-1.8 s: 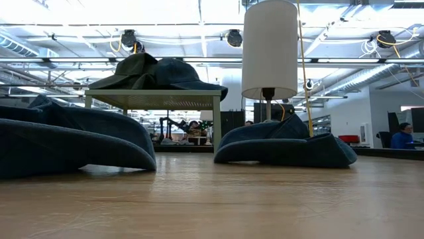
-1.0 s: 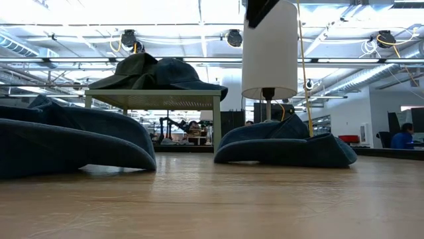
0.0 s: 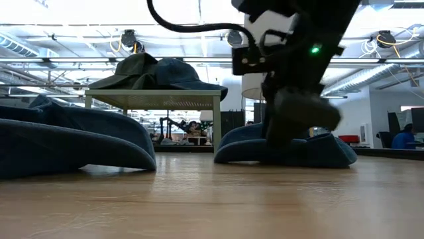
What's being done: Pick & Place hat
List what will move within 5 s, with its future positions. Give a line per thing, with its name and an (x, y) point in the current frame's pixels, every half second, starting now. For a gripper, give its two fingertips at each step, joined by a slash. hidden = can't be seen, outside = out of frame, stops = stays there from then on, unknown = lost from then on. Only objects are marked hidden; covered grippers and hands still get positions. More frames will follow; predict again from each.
robot's right gripper: (268, 153)/(265, 138) (267, 159)/(267, 157) (264, 66)/(264, 66) outside outside outside outside outside outside outside outside

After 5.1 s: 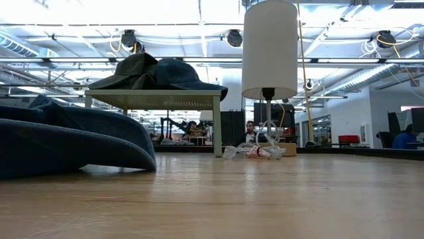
blue denim cap: hidden (199, 7) (189, 15) (190, 43) (191, 66) (191, 70) (190, 74) stops
robot's left gripper: outside outside outside (197, 17)/(196, 17) (185, 44)/(184, 44) (171, 57)/(171, 57) (165, 71)/(167, 69) (154, 49)/(161, 45) (134, 21)/(145, 5) outside outside

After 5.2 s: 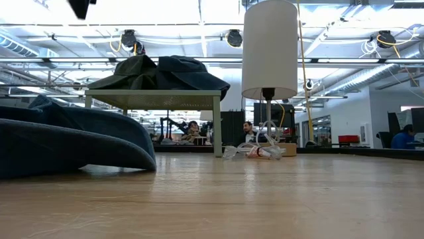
blue denim cap: (70, 138) (70, 138) (70, 138) (70, 138) (66, 135) (31, 56) hidden hidden hidden hidden hidden
robot's left gripper: (82, 18)/outside (80, 75)/(78, 63) (91, 103)/(87, 95) (84, 123)/(77, 117) (79, 116)/(79, 116) (60, 75)/(60, 74) outside outside outside outside outside

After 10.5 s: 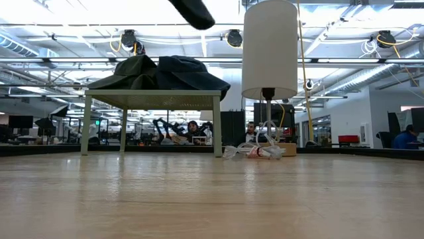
blue denim cap: (191, 9) (191, 33) (190, 53) (185, 59) (185, 63) stops
robot's left gripper: outside outside (190, 37)/(191, 33) (165, 63)/(167, 61) (160, 73)/(164, 71) (149, 70)/(166, 60) (138, 31)/(152, 14) outside (128, 18)/outside (129, 37)/(113, 4) (124, 47)/(103, 15)
robot's right gripper: outside outside outside outside outside outside outside outside outside/(295, 1) (320, 15)/(310, 32) (335, 35)/(323, 49)

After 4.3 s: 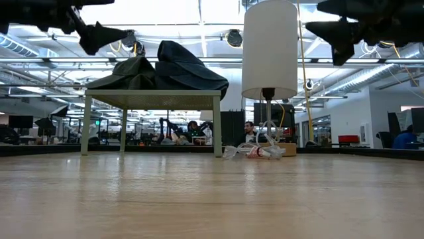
robot's left gripper: (129, 32)/outside (126, 43)/(105, 10) (122, 54)/(101, 23) (118, 54)/(98, 25) (108, 49)/(85, 21) (108, 52)/(86, 24) (109, 63)/(94, 37) stops
robot's right gripper: (314, 3)/(304, 21) (332, 33)/(321, 47) (341, 37)/(329, 49) (353, 37)/(341, 49) (351, 42)/(341, 52) (346, 59)/(338, 67) (345, 65)/(338, 74) (339, 67)/(334, 74) stops

